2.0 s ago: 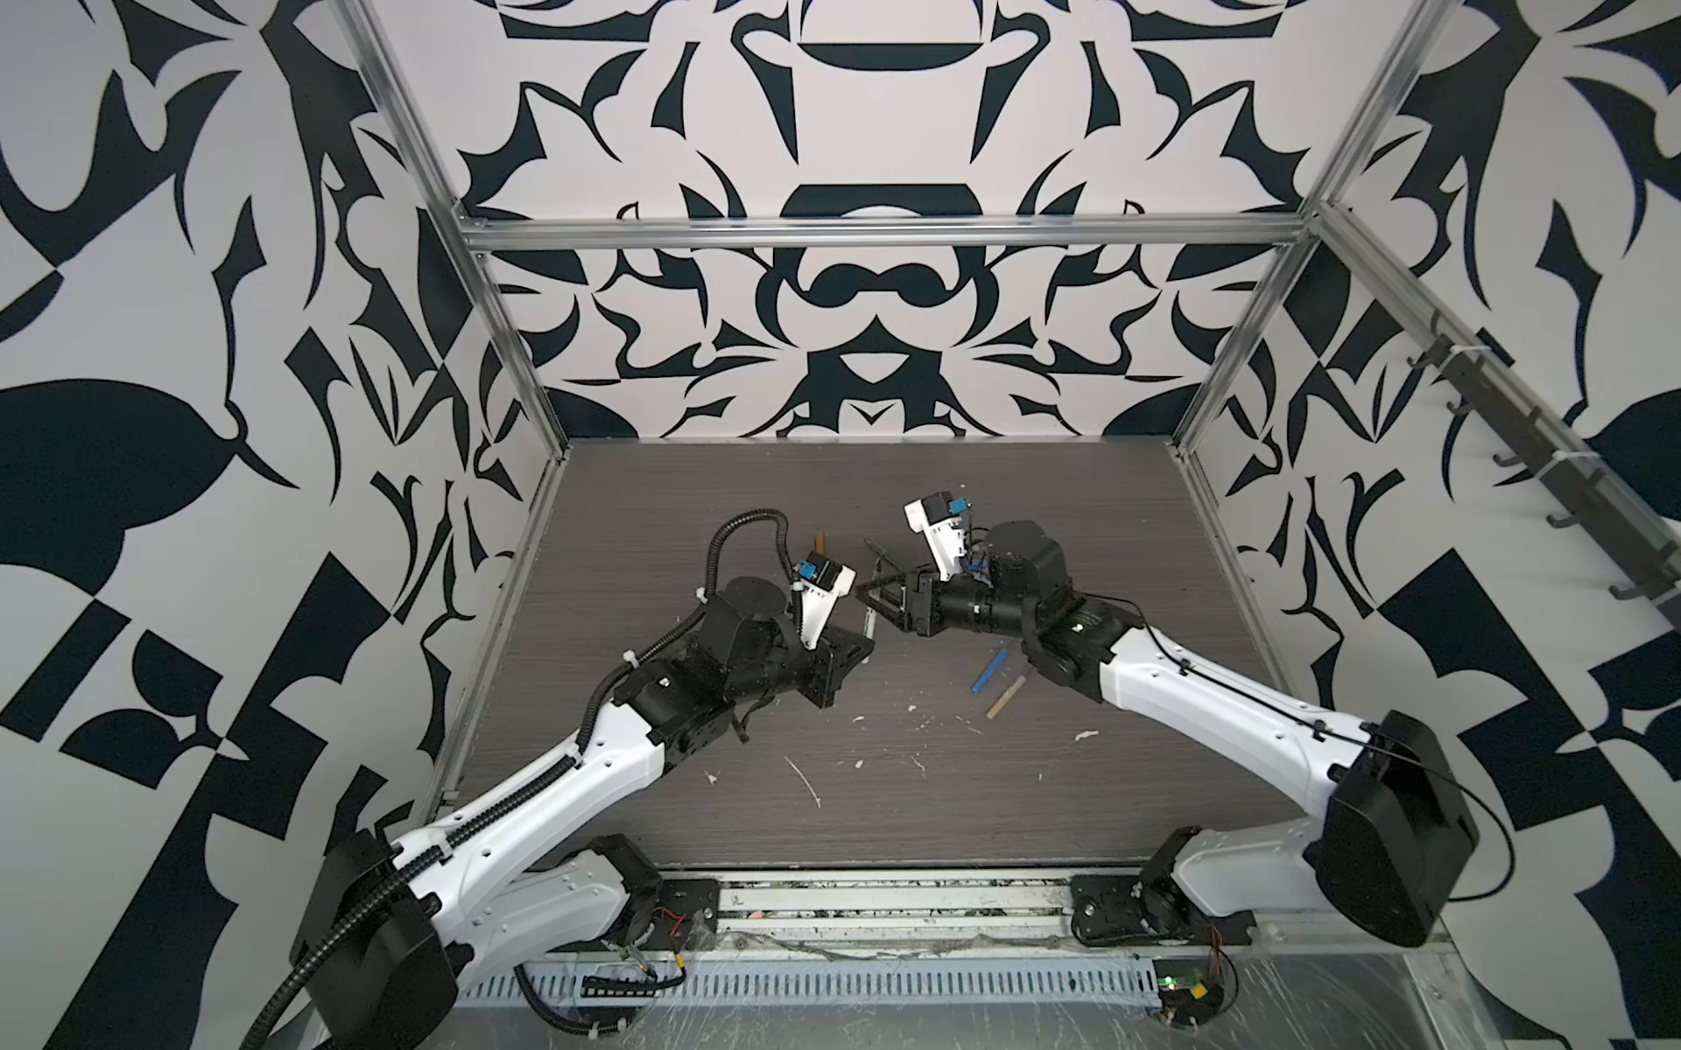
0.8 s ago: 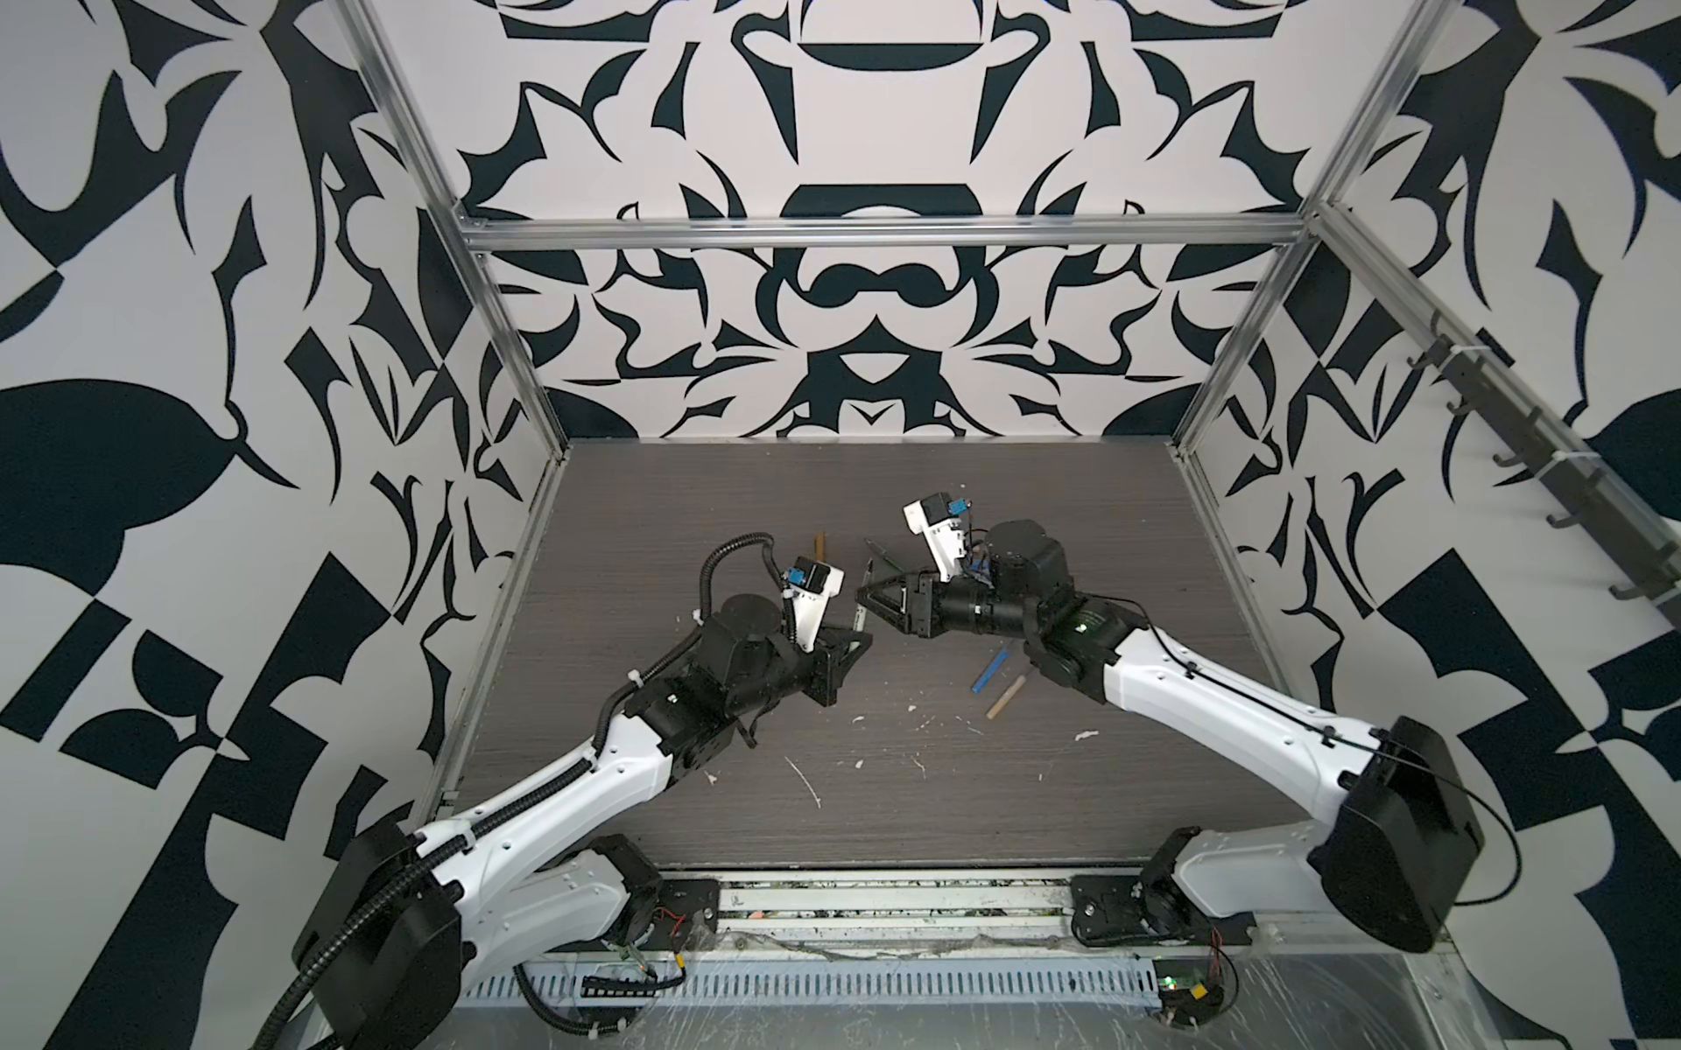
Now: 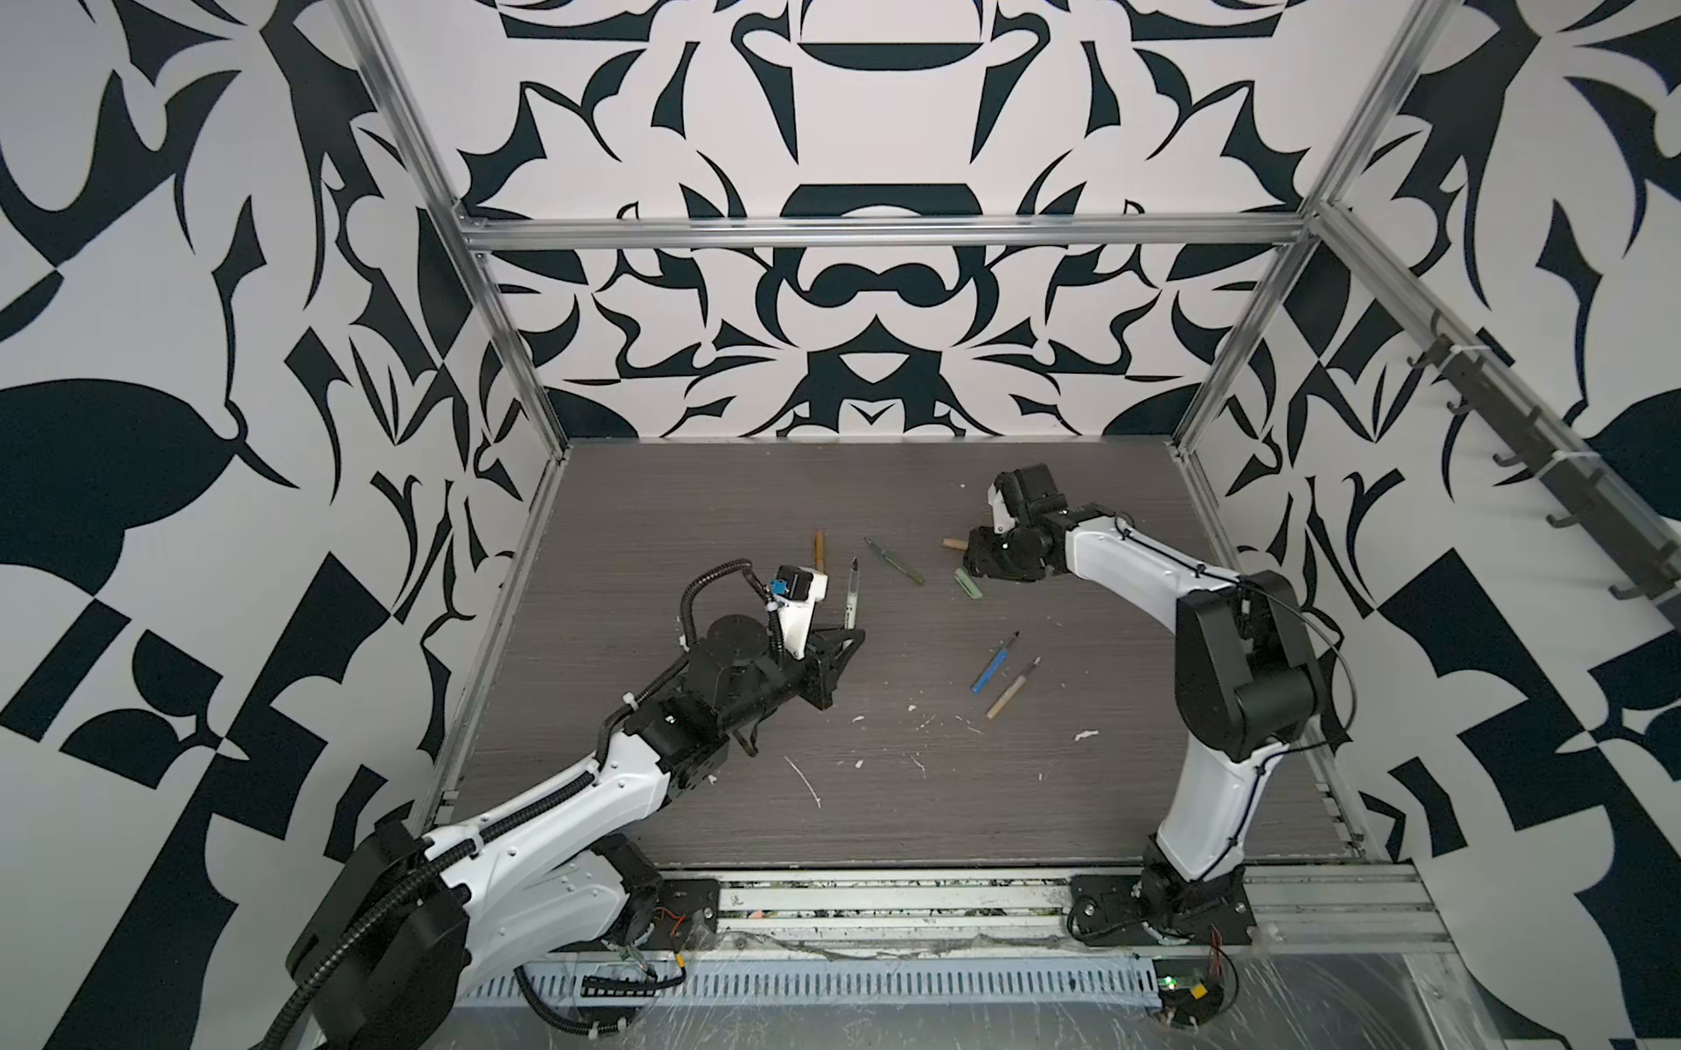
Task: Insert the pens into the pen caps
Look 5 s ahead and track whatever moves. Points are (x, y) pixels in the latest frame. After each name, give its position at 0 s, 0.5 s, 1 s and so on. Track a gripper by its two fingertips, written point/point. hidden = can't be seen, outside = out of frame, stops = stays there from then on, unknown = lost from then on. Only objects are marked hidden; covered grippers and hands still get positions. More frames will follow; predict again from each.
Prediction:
light green pen cap: (969, 583) (967, 585) (948, 596) (935, 630) (932, 643) (940, 643) stops
robot's right gripper: (964, 562)/(994, 565) (945, 576)/(973, 580) (923, 584)/(945, 587) (901, 621)/(920, 622) (898, 639)/(918, 637) (914, 646)/(932, 644) (953, 620)/(956, 620) (943, 627)/(955, 627) stops

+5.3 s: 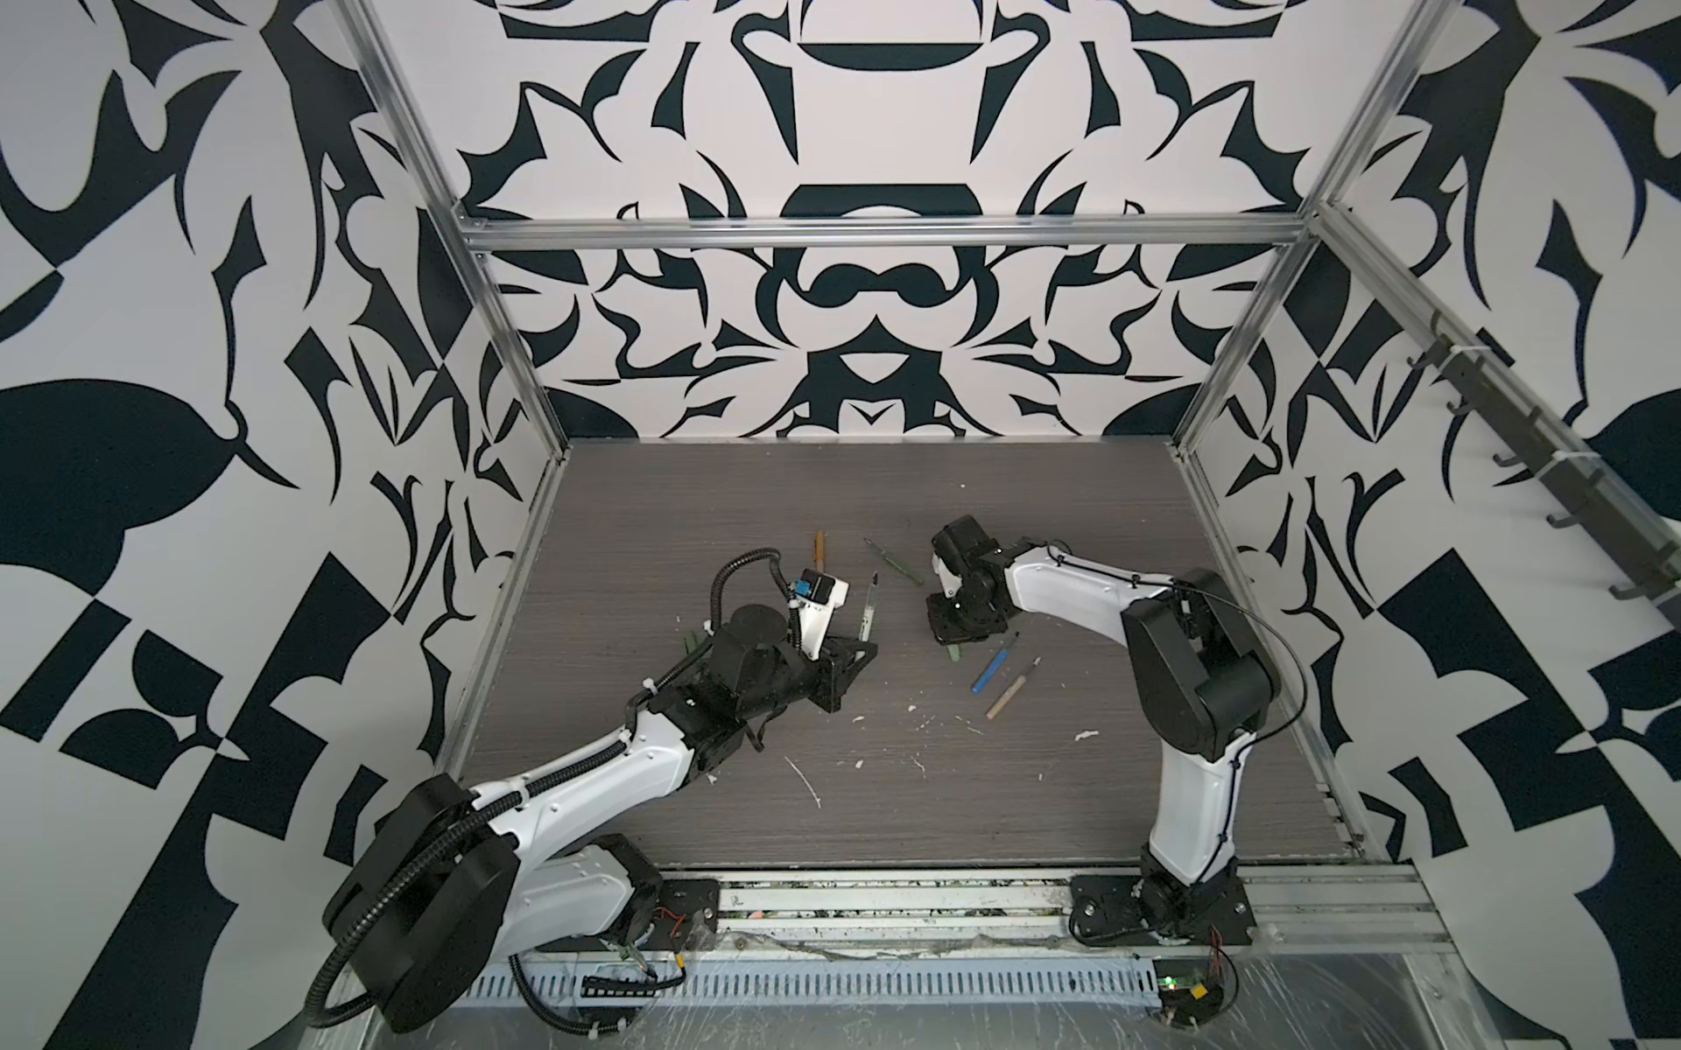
light green pen: (867, 617) (869, 610) (872, 609) (874, 609) (875, 609) (875, 609) (877, 605) (880, 596) (875, 562) stops
light green pen cap: (953, 643) (937, 588) (914, 527) (892, 529) (877, 535) (879, 541) (881, 551) (882, 560) (876, 528) stops
robot's left gripper: (869, 646)/(875, 649) (872, 637)/(877, 640) (874, 636)/(879, 640) (878, 637)/(883, 640) (878, 637)/(883, 640) (878, 638)/(883, 641) (878, 635)/(883, 639) (886, 625)/(890, 628) (886, 589)/(891, 591) (867, 588)/(872, 591) (868, 583)/(874, 588)
robot's right gripper: (942, 636)/(949, 635) (930, 575)/(936, 574) (909, 511)/(915, 510) (874, 521)/(879, 520) (874, 522)/(879, 521) (875, 529)/(880, 528) (874, 538)/(879, 537) (877, 552)/(882, 551) (869, 561)/(881, 557) (873, 558)/(881, 554) (892, 487)/(905, 482)

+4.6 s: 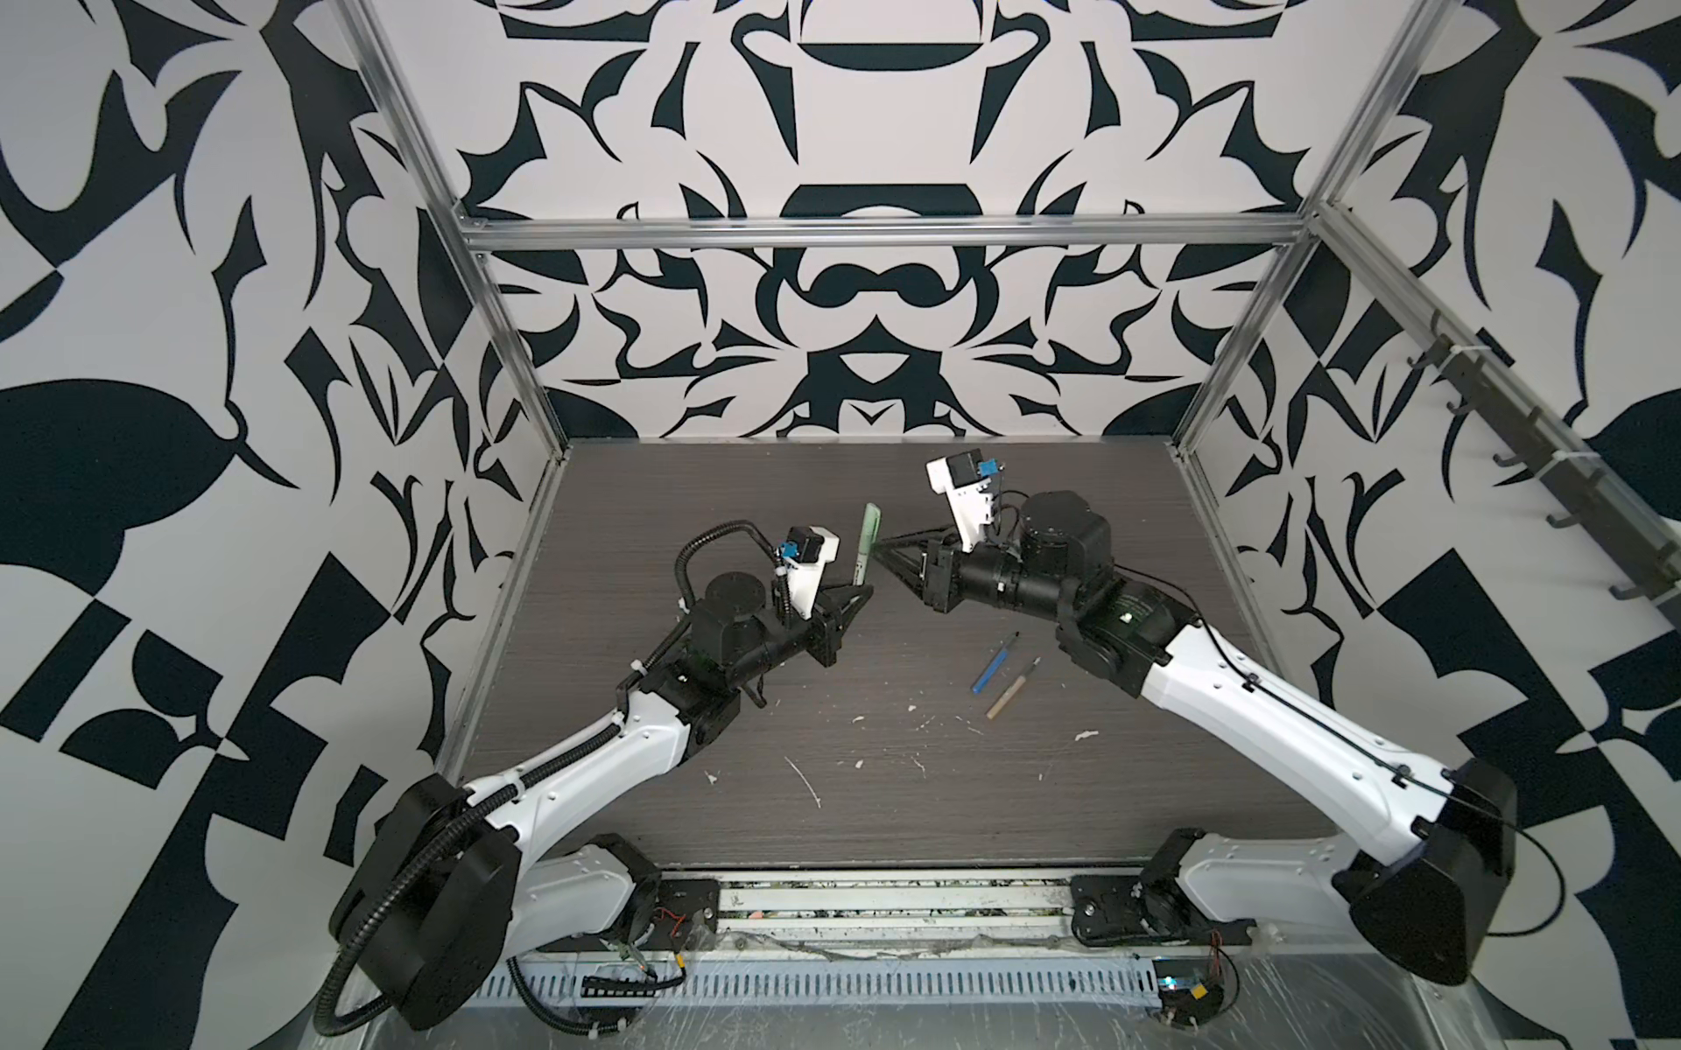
light green pen: (864, 559) (866, 559) (867, 561) (869, 562) (883, 550) (898, 536) (865, 528) (823, 519) (793, 504) hidden hidden
light green pen cap: (869, 528) (874, 525) (873, 531) (874, 533) (890, 522) (908, 509) (871, 499) (822, 488) (791, 478) hidden hidden
robot's left gripper: (866, 586)/(871, 590) (869, 584)/(874, 589) (871, 585)/(876, 589) (873, 588)/(878, 592) (891, 570)/(896, 574) (899, 555)/(902, 558) (900, 550)/(903, 553) (828, 547)/(833, 547) (794, 555)/(801, 554) (800, 575)/(806, 574) (799, 574)/(807, 572)
robot's right gripper: (874, 548)/(882, 544) (888, 488)/(901, 483) (872, 506)/(880, 503) (871, 509)/(875, 508) (890, 498)/(894, 495) (906, 491)/(910, 488) (908, 486)/(914, 483) (932, 513)/(947, 501) (951, 561)/(968, 556) (985, 565)/(1003, 565) (986, 575)/(1004, 575)

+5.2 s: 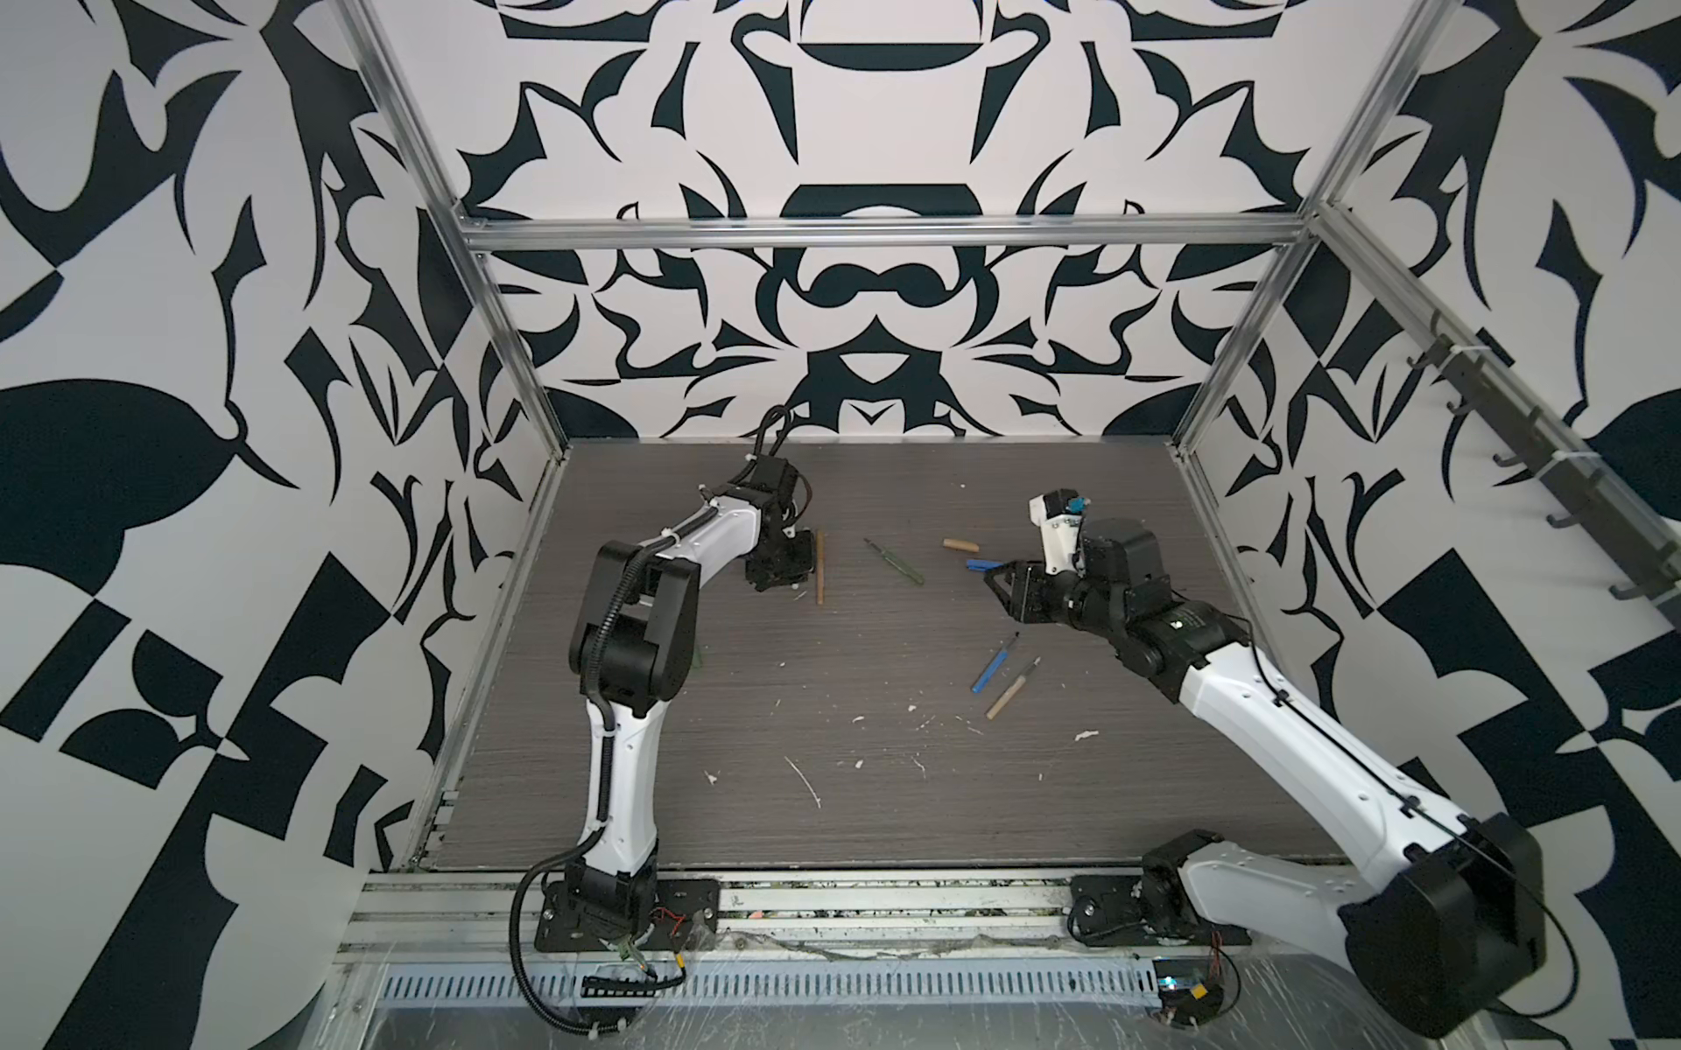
blue pen: (995, 661) (995, 661) (995, 661) (995, 661) (990, 659) (990, 661) (983, 650) (949, 619) (913, 586) (892, 573) (881, 576)
robot's left gripper: (797, 579)/(806, 577) (794, 582)/(808, 580) (790, 567)/(813, 563) (827, 603)/(849, 605) (835, 592)/(856, 595) (834, 592)/(855, 596) (833, 589)/(855, 594) (858, 602)/(874, 604) (891, 599)/(903, 602) stops
robot's right gripper: (987, 575)/(1005, 575) (989, 577)/(1008, 578) (1005, 603)/(1026, 609) (1010, 647)/(1026, 654) (1000, 645)/(1012, 650) (994, 646)/(1007, 652) (991, 643)/(996, 646) (935, 577)/(940, 578) (896, 557)/(901, 558) stops

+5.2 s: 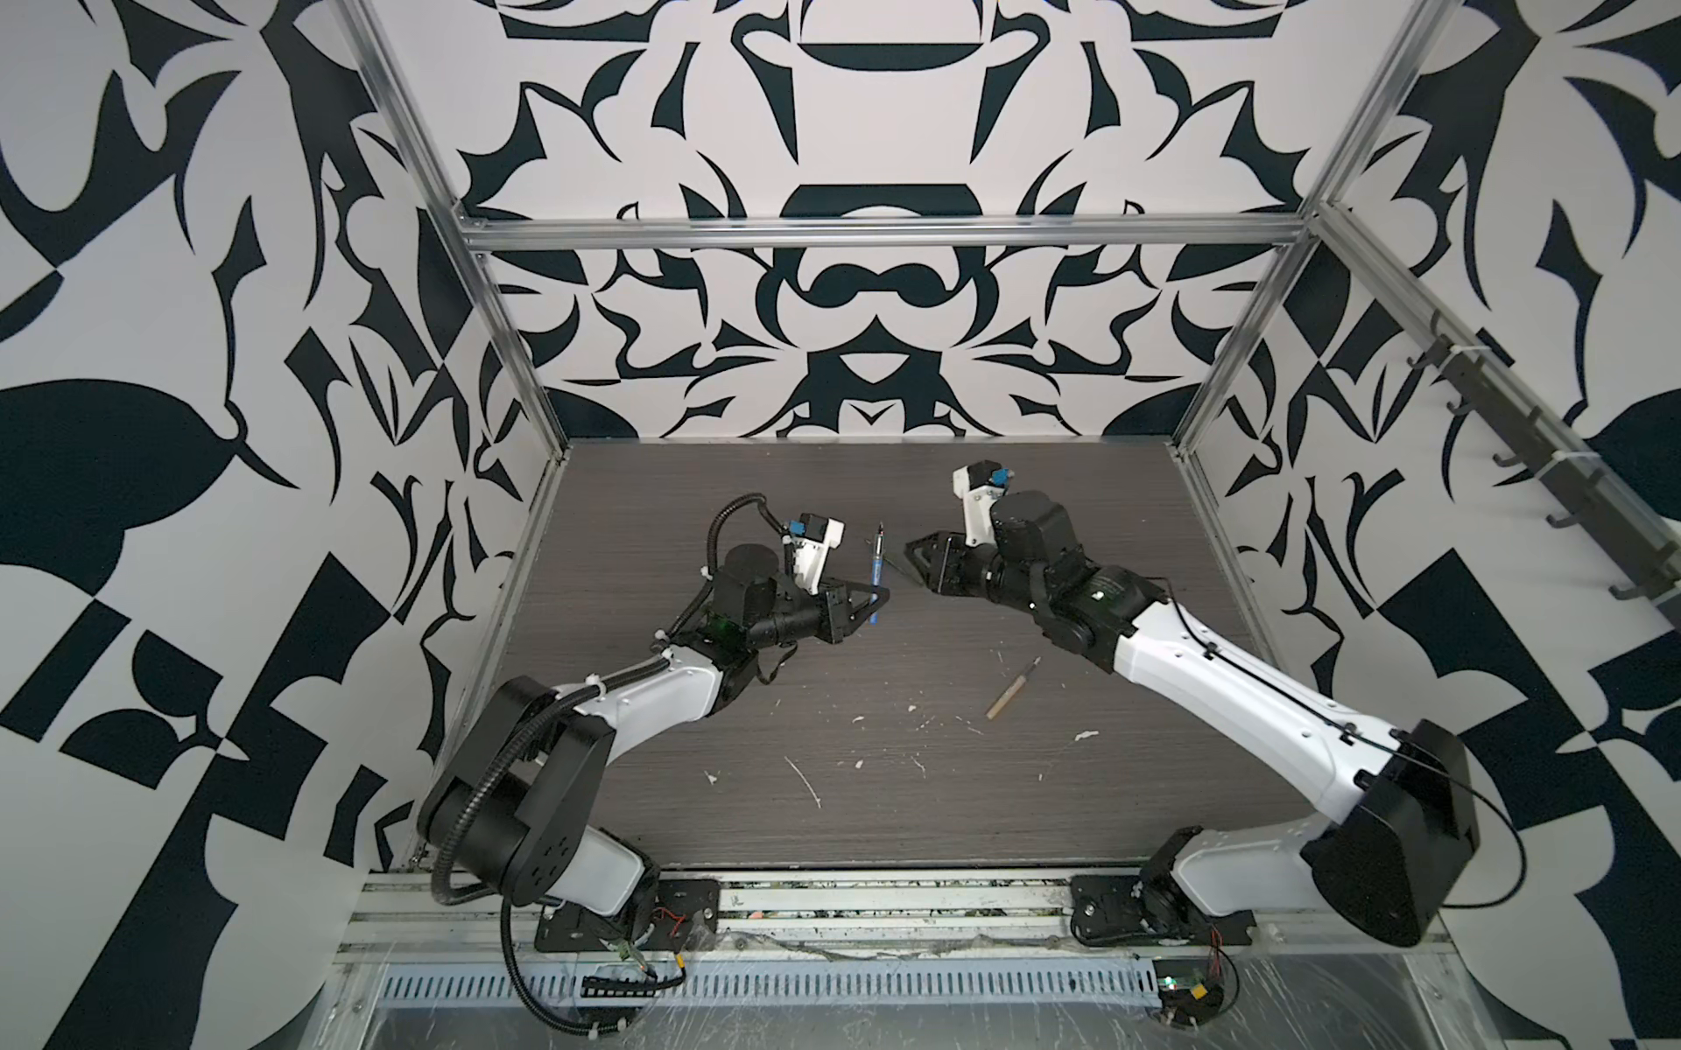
robot's left gripper: (885, 595)/(889, 596) (889, 614)/(893, 618) (881, 619)/(887, 623) (874, 624)/(879, 627) stops
robot's right gripper: (909, 547)/(924, 549) (1003, 553)/(1030, 562) (997, 541)/(1024, 549) (990, 544)/(1016, 551) (981, 556)/(1007, 561) (972, 571)/(998, 572) stops

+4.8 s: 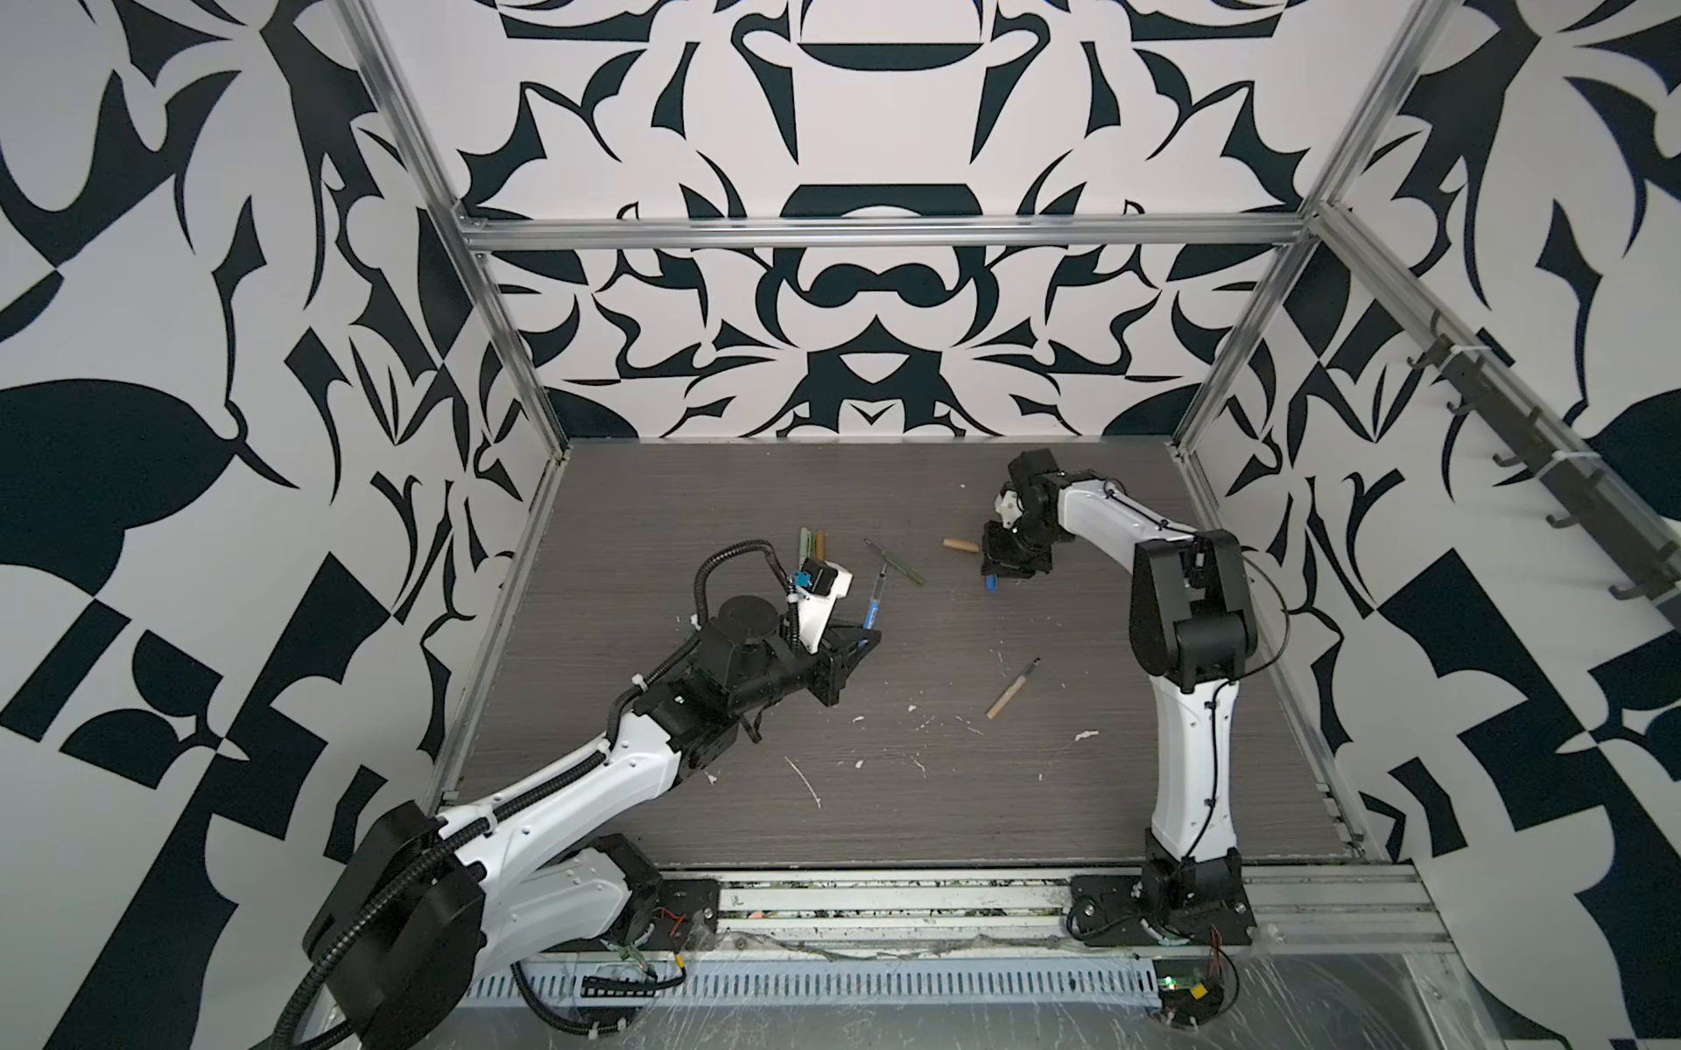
blue pen cap: (990, 575) (990, 575) (990, 575) (989, 575) (988, 575) (988, 575) (988, 575) (988, 573) (988, 572) (974, 562) (946, 541)
robot's right gripper: (982, 571)/(994, 574) (983, 567)/(995, 570) (991, 570)/(1000, 573) (989, 572)/(998, 574) (991, 574)/(1000, 576) (988, 572)/(996, 575) (985, 571)/(994, 574) (983, 570)/(991, 572) (981, 572)/(988, 573) (976, 576)/(982, 577) (939, 526)/(943, 524)

